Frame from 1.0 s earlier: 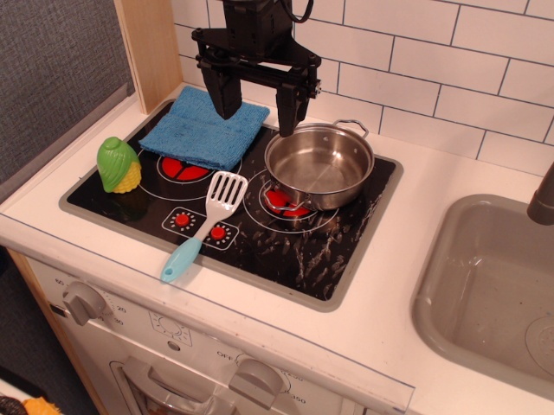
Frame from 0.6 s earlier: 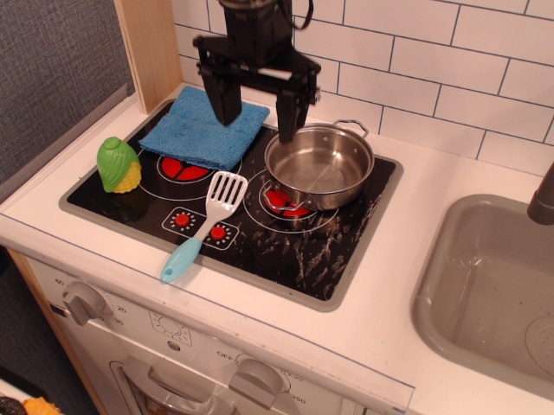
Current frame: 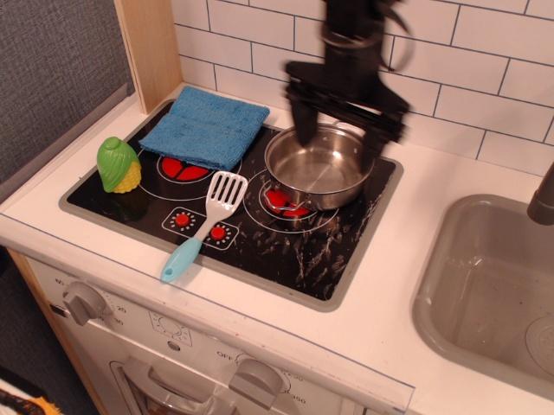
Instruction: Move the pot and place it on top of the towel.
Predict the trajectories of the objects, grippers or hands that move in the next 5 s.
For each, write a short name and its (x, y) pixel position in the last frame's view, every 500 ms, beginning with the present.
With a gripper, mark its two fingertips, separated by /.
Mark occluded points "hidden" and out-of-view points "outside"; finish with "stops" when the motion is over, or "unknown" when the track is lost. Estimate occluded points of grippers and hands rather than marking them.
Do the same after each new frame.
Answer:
silver metal pot: (319, 167) (319, 167) (319, 167) (291, 151) (263, 136) (235, 120) (216, 118) (199, 120) (183, 122) (190, 124) (194, 123)
blue folded towel: (205, 128) (205, 128) (205, 128) (205, 128) (205, 128) (205, 128) (201, 128) (196, 127) (191, 127) stops
black robot gripper: (305, 145)/(365, 169) (327, 183)/(383, 208) (336, 195)/(379, 221) (312, 175)/(345, 195) (288, 155)/(310, 169) (264, 135)/(275, 143) (246, 134)/(256, 140) (229, 137)/(241, 144) (213, 141)/(225, 147) (226, 131)/(261, 149) (242, 123)/(288, 145)

